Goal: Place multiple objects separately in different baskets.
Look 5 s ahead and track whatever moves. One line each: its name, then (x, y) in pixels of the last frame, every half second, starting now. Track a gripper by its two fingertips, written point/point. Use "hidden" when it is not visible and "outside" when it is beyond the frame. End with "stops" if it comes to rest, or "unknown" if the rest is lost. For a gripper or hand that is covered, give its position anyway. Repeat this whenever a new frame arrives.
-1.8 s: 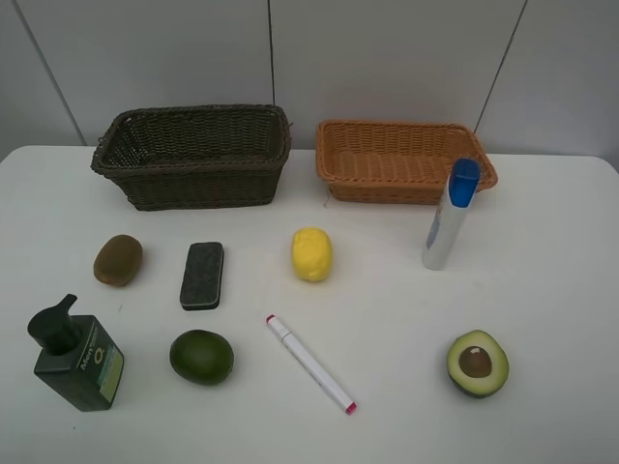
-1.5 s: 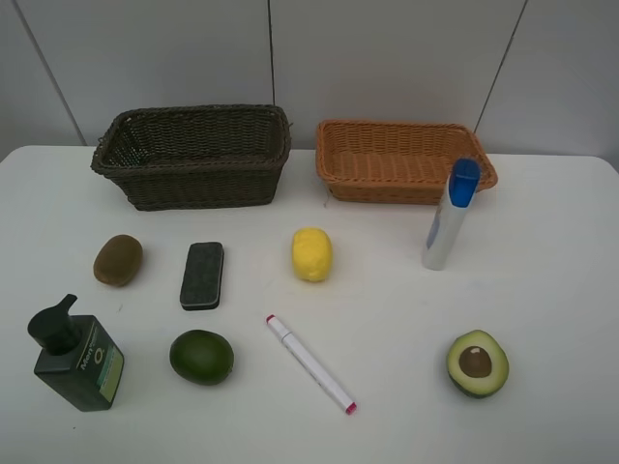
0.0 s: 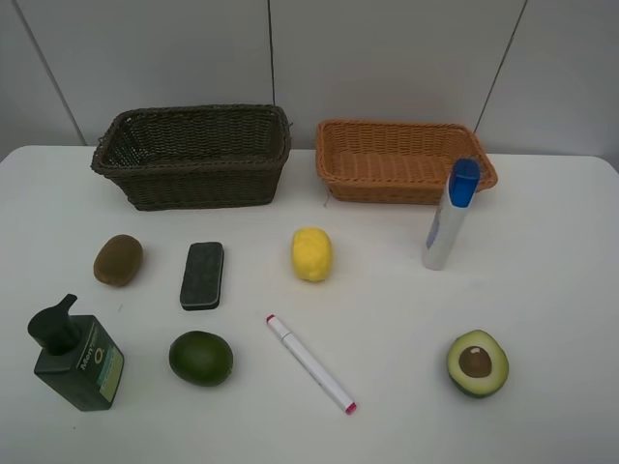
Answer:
dark green pump bottle: (77, 357) (77, 357) (77, 357) (77, 357) (77, 357) (79, 331) (86, 238) (92, 145) (105, 99) (160, 137) (170, 138)
left gripper: outside (0, 292)/(14, 292) (0, 309)/(45, 306) (10, 337)/(73, 334) (19, 364)/(101, 362) (31, 350)/(116, 349) (43, 250)/(115, 249) (55, 150)/(114, 148) (77, 95)/(120, 93) (116, 125)/(163, 120) (95, 109)/(157, 101)

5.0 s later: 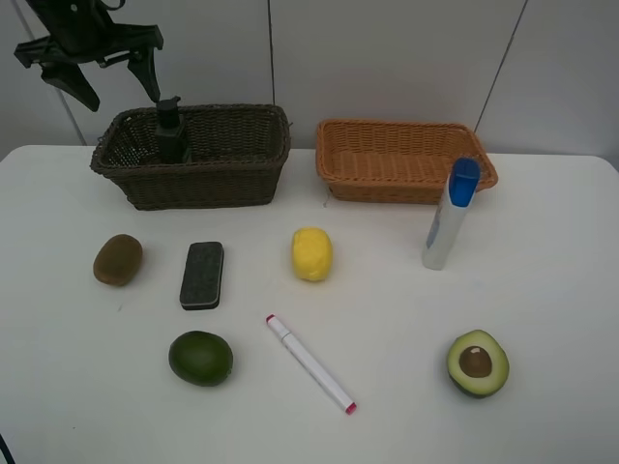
brown kiwi: (118, 260) (118, 260) (118, 260) (117, 260) (116, 261) (106, 230) (149, 158) (307, 86) (376, 126) (407, 147) (415, 151)
left gripper: (95, 109)/(157, 101) (73, 171)/(138, 164) (50, 233)/(119, 227) (55, 262)/(121, 257) (77, 267)/(138, 264) (77, 238)/(137, 236) (123, 163)/(183, 164) (284, 86)/(338, 88) (337, 120)/(377, 119) (320, 112)/(373, 108) (260, 101)/(329, 98)

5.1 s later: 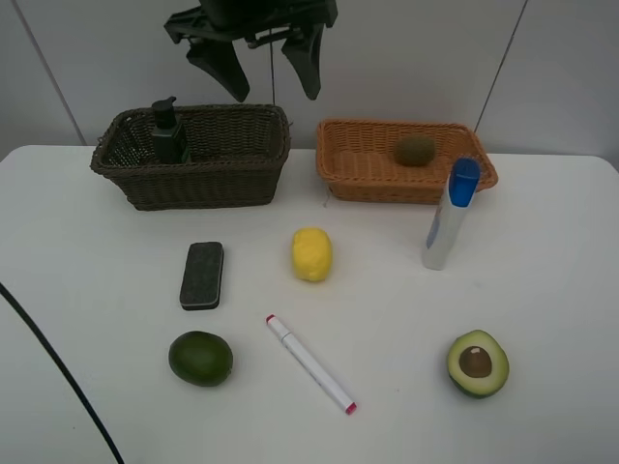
black board eraser: (202, 276) (202, 276) (202, 276) (199, 266) (192, 251) (230, 98) (229, 143) (228, 156) hidden hidden (228, 156)
left gripper: (242, 100)/(313, 98) (126, 236)/(206, 242) (158, 268)/(225, 271) (171, 271)/(227, 274) (170, 255)/(216, 259) (210, 93)/(251, 95) (192, 99)/(245, 95) (200, 108)/(258, 111) (215, 235)/(238, 212) (165, 348)/(184, 296) (175, 372)/(195, 316)

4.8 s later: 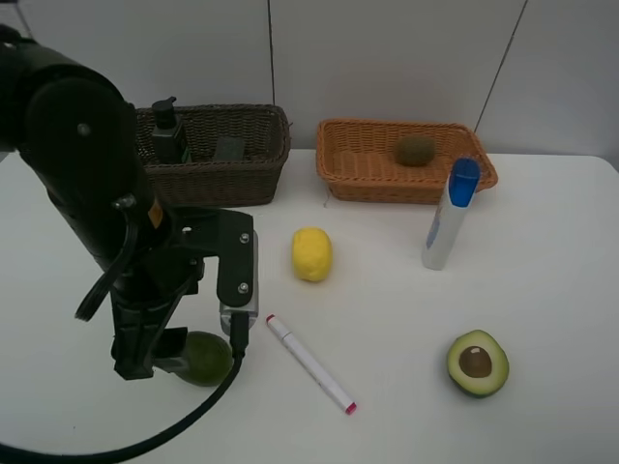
whole dark green fruit: (201, 358) (201, 358) (201, 358) (207, 334) (235, 279) (309, 217) (383, 156) (398, 153) stops
left gripper: (170, 367)/(192, 311) (184, 383)/(202, 327) (190, 387)/(205, 331) (201, 365)/(212, 309) (231, 306)/(240, 254) (305, 230)/(321, 199) (379, 153)/(402, 143) (316, 129)/(362, 133) (214, 104)/(274, 116) (65, 129)/(110, 137) outside

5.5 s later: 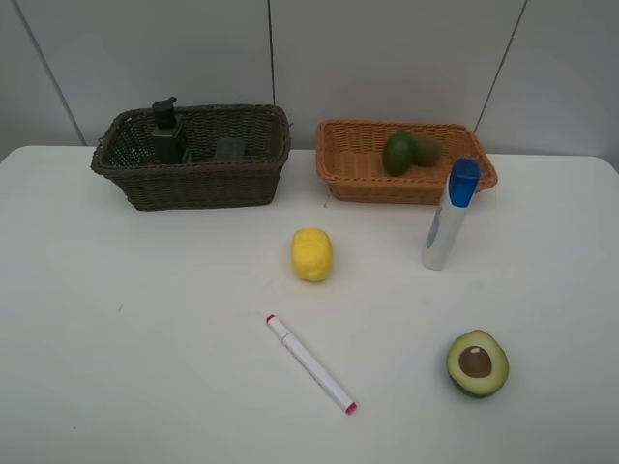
white bottle with blue cap: (449, 215) (449, 215) (449, 215) (449, 215) (449, 215) (449, 215) (449, 215) (449, 215) (451, 217) (398, 179) (326, 127)
right gripper: outside outside outside outside outside (537, 141)/(617, 151) (466, 163)/(543, 172) (428, 196)/(499, 204) (436, 211)/(480, 212) (389, 172)/(422, 171) (319, 119)/(351, 120)

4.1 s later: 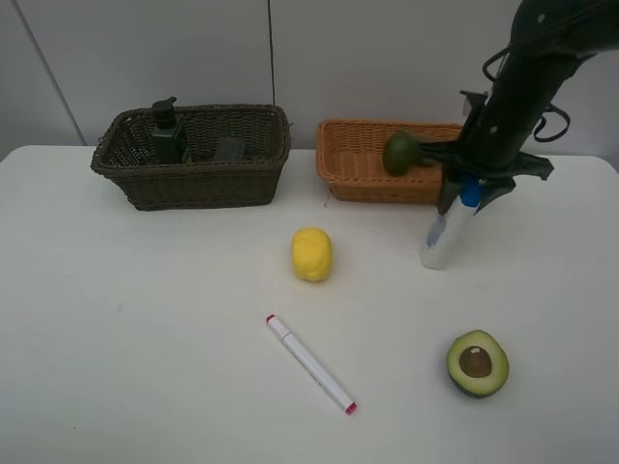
white bottle with blue cap: (452, 218) (381, 167) (309, 115) (251, 86) (245, 147) (244, 157) stops
yellow lemon: (311, 254) (311, 254) (311, 254) (311, 254) (311, 254) (311, 254) (311, 254) (311, 254) (311, 254) (327, 218) (349, 164)
right gripper: (442, 212)/(477, 210) (372, 159)/(405, 159) (302, 106)/(334, 108) (244, 67)/(278, 71) (236, 85)/(283, 90) (250, 77)/(314, 78) (293, 188)/(360, 181) (295, 256)/(361, 244) (279, 263)/(341, 251) (293, 226)/(350, 213) (319, 174)/(371, 161)

